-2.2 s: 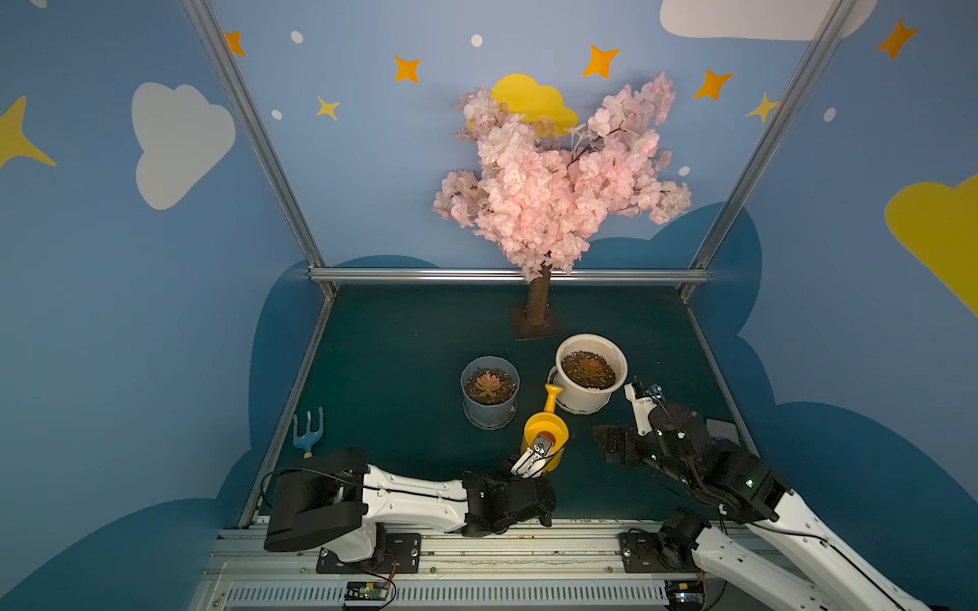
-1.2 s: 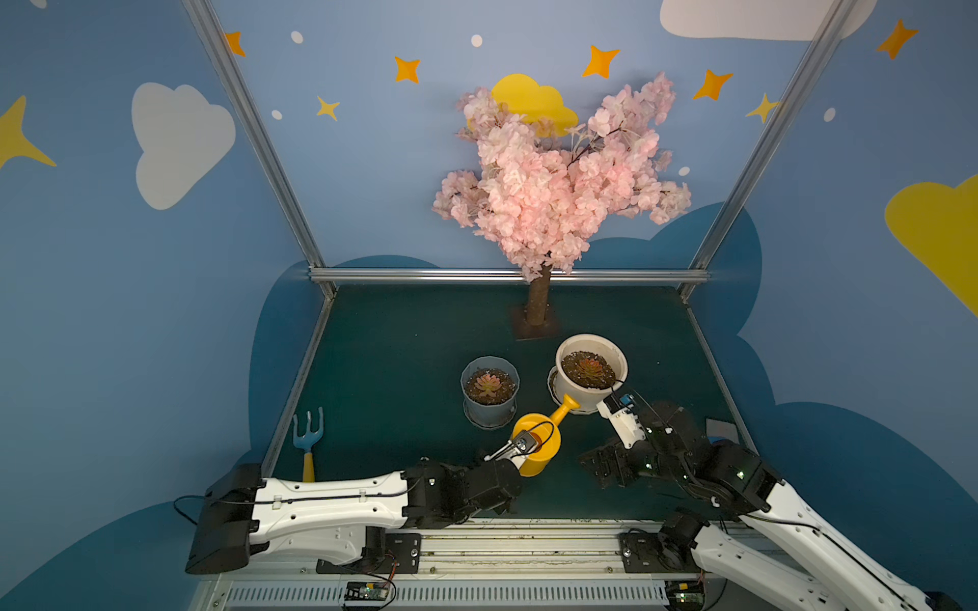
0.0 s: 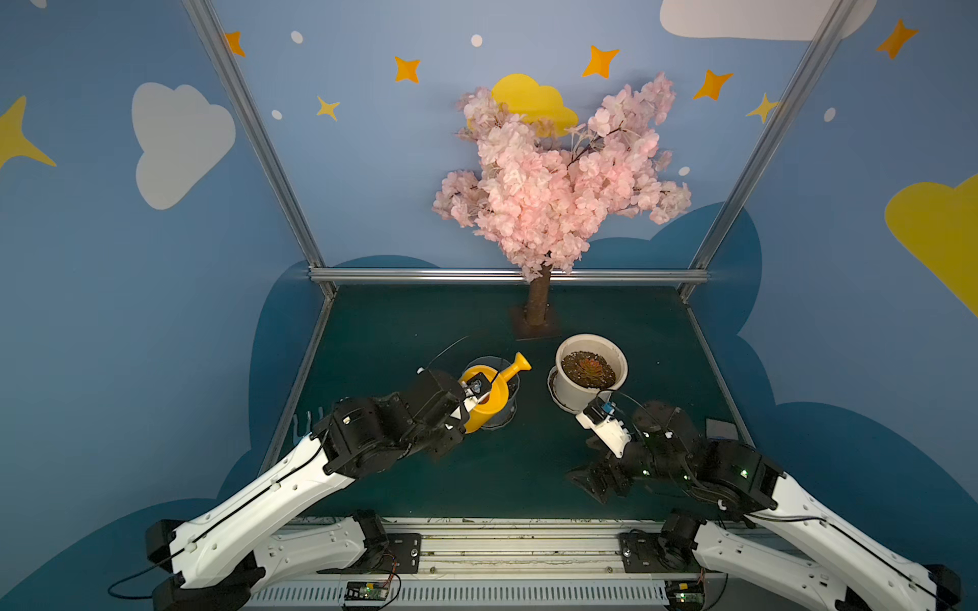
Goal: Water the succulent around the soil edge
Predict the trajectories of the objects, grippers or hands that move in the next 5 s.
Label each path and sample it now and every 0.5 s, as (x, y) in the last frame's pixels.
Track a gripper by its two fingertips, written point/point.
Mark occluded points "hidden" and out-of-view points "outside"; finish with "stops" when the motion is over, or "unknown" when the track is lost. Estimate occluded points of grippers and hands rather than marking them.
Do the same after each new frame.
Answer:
left gripper: (457, 414)/(463, 420) (452, 400)/(458, 408) (447, 397)/(453, 405) (443, 394)/(449, 402) (443, 391)/(449, 399) (444, 387)/(450, 394) (440, 384)/(446, 392) (433, 384)/(439, 392) (422, 387)/(429, 394) (418, 390)/(424, 397) (416, 397)/(422, 404)
right gripper: (567, 477)/(591, 492) (564, 467)/(590, 486) (557, 461)/(582, 479) (551, 455)/(575, 474) (544, 449)/(568, 469) (539, 444)/(561, 463) (539, 443)/(561, 462) (537, 442)/(560, 460) (529, 438)/(552, 457) stops

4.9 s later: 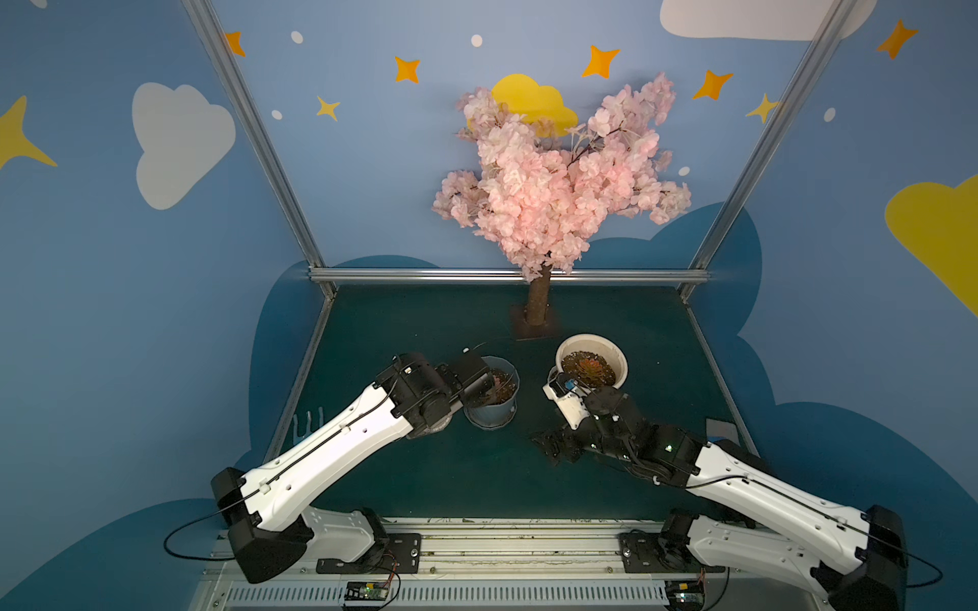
yellow watering can: hidden hidden hidden (448, 402) (455, 403) hidden hidden hidden hidden hidden (452, 377)
left gripper: (416, 396)/(422, 403) (416, 400)/(422, 408) (420, 406)/(426, 414) (425, 408)/(431, 415) (432, 408)/(439, 415) (443, 405)/(449, 412) (451, 399)/(457, 406) (454, 393)/(460, 400) (452, 386)/(458, 394) (445, 381)/(451, 388) (438, 377)/(444, 385)

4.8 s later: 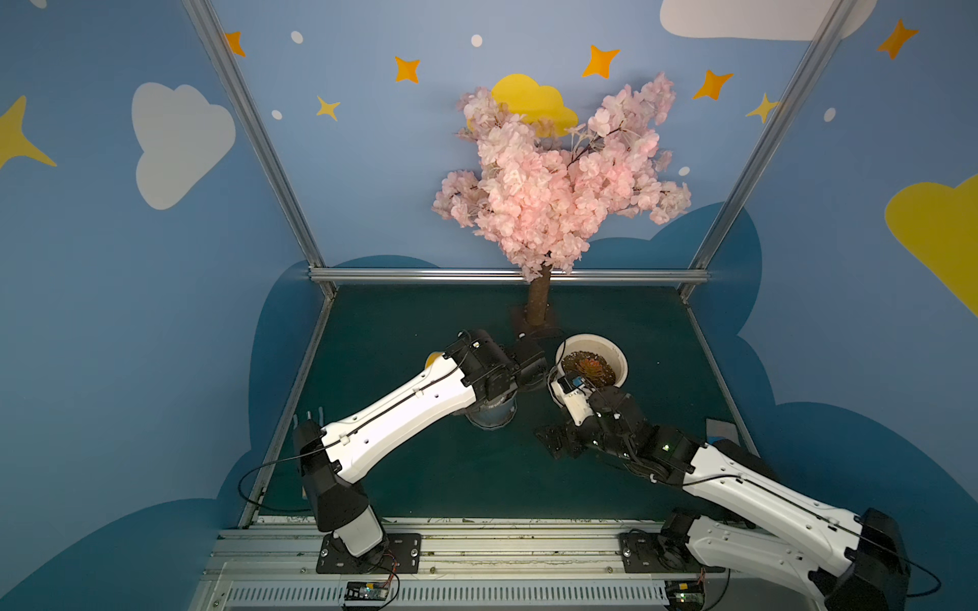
yellow watering can: (454, 377) (449, 377) (442, 377) (436, 379) (431, 381) (427, 384) (426, 387) (430, 392) hidden hidden (448, 394)
left gripper: (440, 377)/(446, 385) (436, 377)/(442, 385) (428, 379)/(434, 386) (422, 381)/(428, 389) (416, 384)/(422, 391) (411, 387)/(417, 395) (410, 393)/(416, 401) (411, 398)/(417, 405) (414, 402)/(420, 409) (421, 402)/(427, 410) (430, 399)/(436, 407)

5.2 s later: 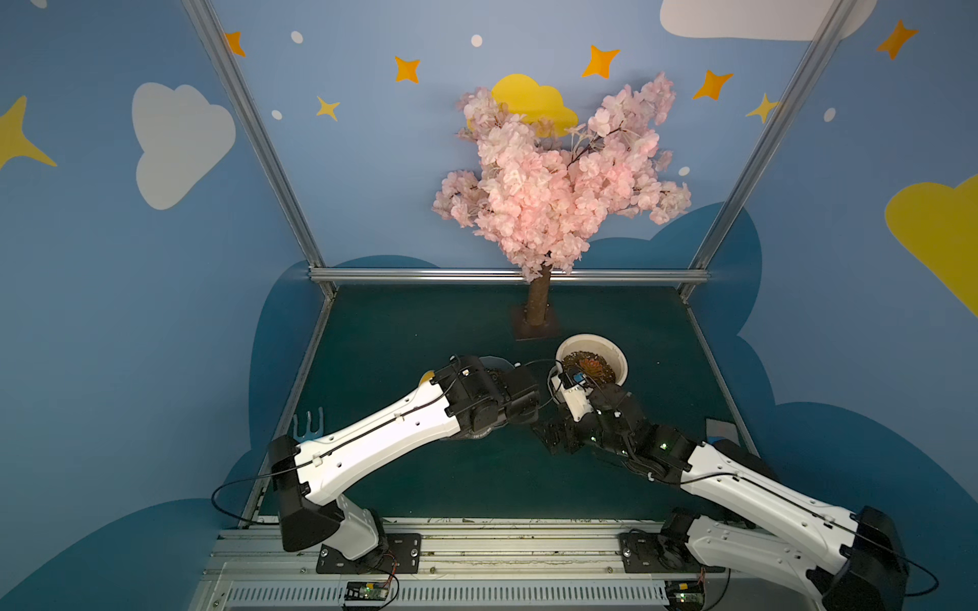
yellow watering can: (448, 394) (453, 392) (458, 389) (460, 384) (465, 385) (471, 388) (479, 384) (479, 380) (458, 375) (417, 380) (419, 401)
left gripper: (434, 397)/(440, 405) (440, 393)/(446, 401) (447, 389)/(453, 397) (449, 386)/(455, 393) (447, 388)/(453, 396) (445, 393)/(451, 400) (450, 399)/(456, 407) (449, 404)/(456, 411) (434, 406)/(443, 411) (404, 415)/(415, 417) (409, 434)/(420, 435)
right gripper: (530, 425)/(549, 446) (531, 428)/(551, 450) (534, 430)/(554, 451) (536, 431)/(556, 452) (536, 431)/(556, 452) (536, 431)/(556, 452) (536, 431)/(556, 452) (536, 431)/(556, 452) (538, 433)/(558, 455) (537, 441)/(561, 464) (535, 446)/(562, 472)

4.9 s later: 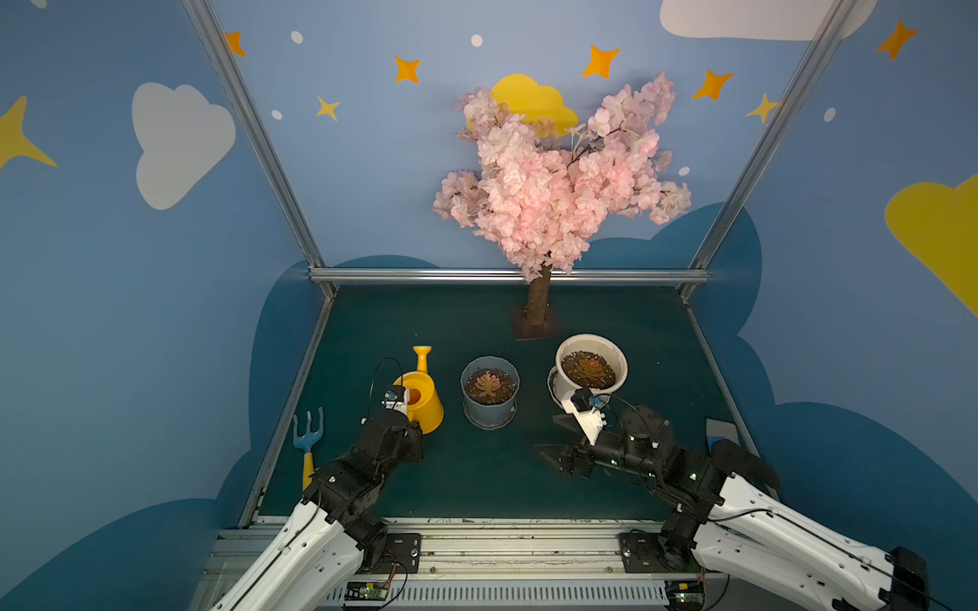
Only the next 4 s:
yellow watering can: (419, 399) (423, 410) (426, 411) (426, 411) (426, 411) (426, 411) (434, 413) (443, 415) (443, 415)
left gripper: (408, 432)/(419, 434) (411, 441)/(426, 442) (405, 439)/(435, 439) (396, 403)/(430, 400) (376, 372)/(400, 366) (382, 382)/(401, 373) (397, 393)/(413, 382) (411, 398)/(426, 385) (413, 396)/(428, 383)
right gripper: (535, 446)/(562, 472) (535, 446)/(562, 472) (535, 445)/(562, 471) (556, 421)/(574, 450) (606, 386)/(611, 411) (637, 384)/(632, 405) (647, 384)/(639, 402) (635, 382)/(631, 400) (628, 376)/(625, 393)

